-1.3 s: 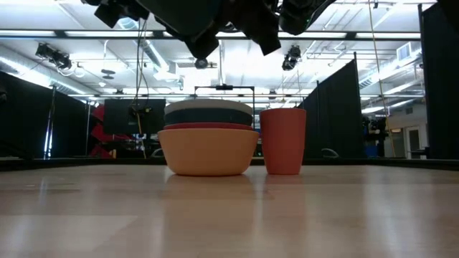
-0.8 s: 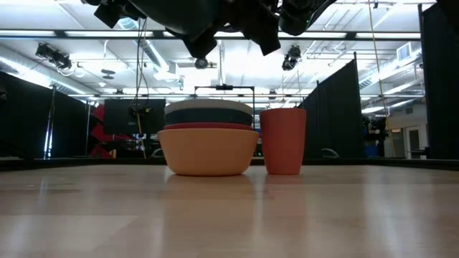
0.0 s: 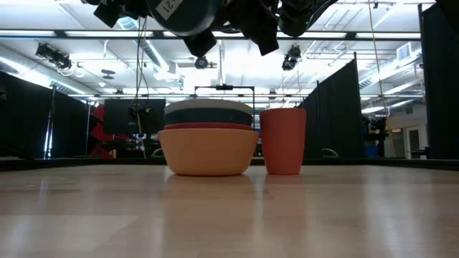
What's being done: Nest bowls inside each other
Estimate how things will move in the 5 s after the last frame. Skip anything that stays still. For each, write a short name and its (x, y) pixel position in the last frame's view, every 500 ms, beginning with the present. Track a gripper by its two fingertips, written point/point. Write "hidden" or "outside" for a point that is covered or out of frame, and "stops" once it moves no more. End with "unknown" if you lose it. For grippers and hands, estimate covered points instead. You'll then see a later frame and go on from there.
dark blue cup: (184, 5) (173, 22) (163, 39) (153, 56) (145, 79) (138, 102) (136, 123) (141, 139) stops
robot's left gripper: outside outside outside (134, 28)/(134, 28) (129, 59)/(129, 59) (119, 73)/(119, 73) (131, 96)/(131, 96) (139, 117)/(139, 117) (134, 114)/(133, 114) (135, 116)/(131, 113) (140, 77)/(135, 73)
robot's right gripper: outside outside outside (227, 10)/(224, 15) (240, 36)/(240, 36) (260, 12)/(260, 12) (273, 1)/(273, 1) (273, 3)/(273, 3) (273, 2)/(273, 2) (274, 1)/(274, 1) outside

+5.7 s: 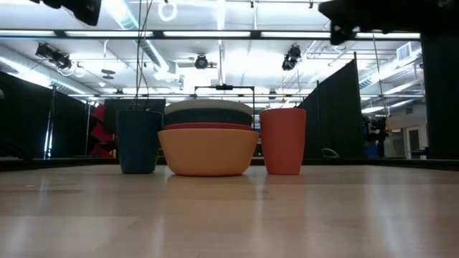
robot's left gripper: outside (108, 2)/(108, 2) (110, 29)/(110, 29) (109, 28)/(109, 28) (103, 23)/(103, 23) (99, 31)/(99, 31) (111, 50)/(111, 50) (122, 63)/(122, 63) (126, 58)/(125, 58) stops
robot's right gripper: (321, 8)/(321, 8) (346, 23)/(346, 23) (363, 16)/(363, 16) (384, 1)/(384, 1) (394, 2)/(394, 2) (386, 18)/(386, 18) (392, 18)/(392, 18) stops

